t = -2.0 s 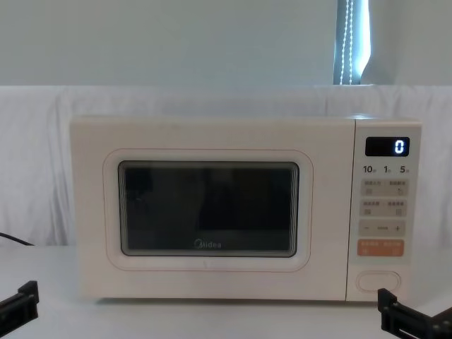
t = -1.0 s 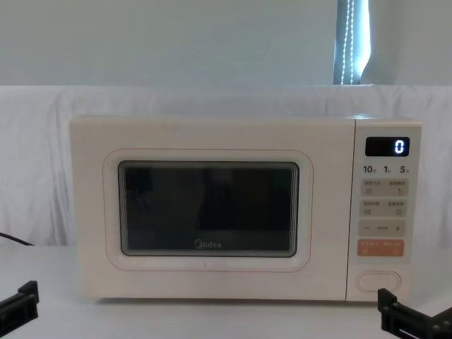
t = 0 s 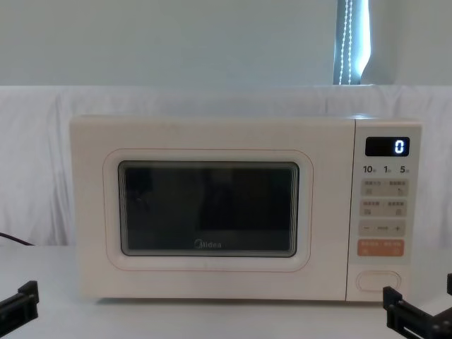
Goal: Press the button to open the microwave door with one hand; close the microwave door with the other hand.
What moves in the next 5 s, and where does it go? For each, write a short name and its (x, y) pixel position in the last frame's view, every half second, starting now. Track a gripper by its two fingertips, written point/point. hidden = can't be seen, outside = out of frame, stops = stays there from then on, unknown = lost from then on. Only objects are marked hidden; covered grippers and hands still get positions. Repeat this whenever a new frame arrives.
right gripper: (388, 295)/(451, 283) (405, 292)/(436, 286) (416, 292)/(428, 289) (420, 292)/(424, 290) (419, 292)/(423, 290) (398, 290)/(403, 288) (378, 287)/(382, 285) (376, 280)/(380, 279) (377, 279)/(381, 278) (378, 279)/(382, 279) (381, 280)/(386, 279)

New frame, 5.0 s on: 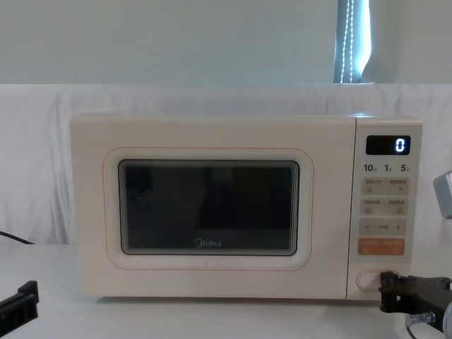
microwave door with dark window: (213, 208) (213, 208) (213, 208) (216, 216) (194, 229) (159, 236) (127, 238) (107, 239) stops
right gripper: (381, 280)/(386, 279) (381, 279)/(386, 278) (379, 278)/(383, 278) (379, 278)/(383, 277) (379, 278)/(383, 277) (384, 279)/(388, 278) (392, 282)/(396, 281) (398, 285)/(402, 284) stops

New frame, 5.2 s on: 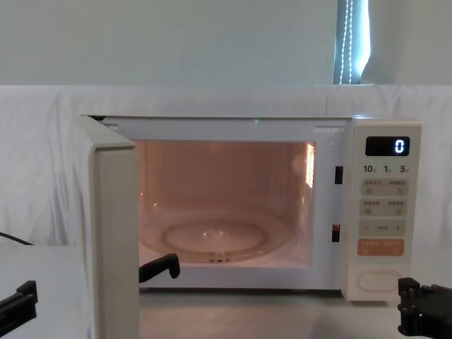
microwave door with dark window: (107, 239) (107, 239) (107, 239) (107, 239) (107, 239) (107, 239) (129, 238) (179, 234) (207, 229) (216, 221) (216, 216)
left gripper: (32, 290)/(0, 291) outside outside outside outside (38, 164)/(33, 162) (88, 153)/(83, 150) (138, 151)/(133, 149) (179, 148)/(175, 146) (201, 150)/(197, 149) (217, 148)/(213, 146)

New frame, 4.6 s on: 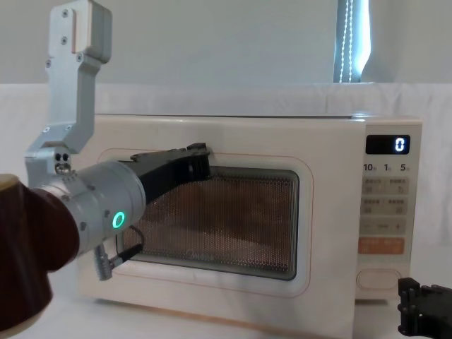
microwave door with dark window: (217, 220) (216, 215) (215, 212) (213, 209) stops
left gripper: (205, 151)/(201, 150) (220, 147)/(216, 145) (224, 145)/(220, 144) (228, 143)/(224, 142) (218, 147)/(214, 146) (200, 155)/(196, 155) (142, 206)/(138, 206) (85, 257)/(80, 257) (74, 266)/(69, 266) (75, 264)/(70, 264) (76, 262)/(71, 263)

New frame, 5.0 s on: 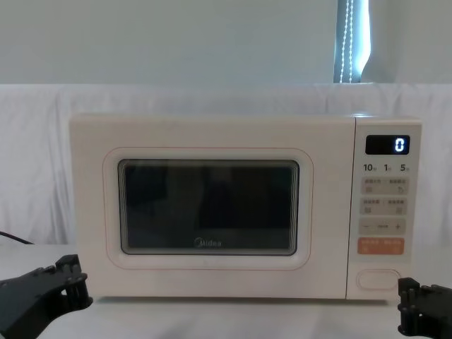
left gripper: (76, 262)/(71, 263) (76, 262)/(71, 263) (76, 263)/(71, 263) (76, 263)/(71, 263) (77, 262)/(70, 263) (82, 261)/(65, 263) (89, 260)/(58, 263) (99, 259)/(49, 264) (108, 258)/(40, 265) stops
right gripper: (400, 287)/(405, 285) (400, 287)/(405, 285) (397, 287)/(408, 285) (384, 288)/(420, 282) (373, 290)/(430, 280) stops

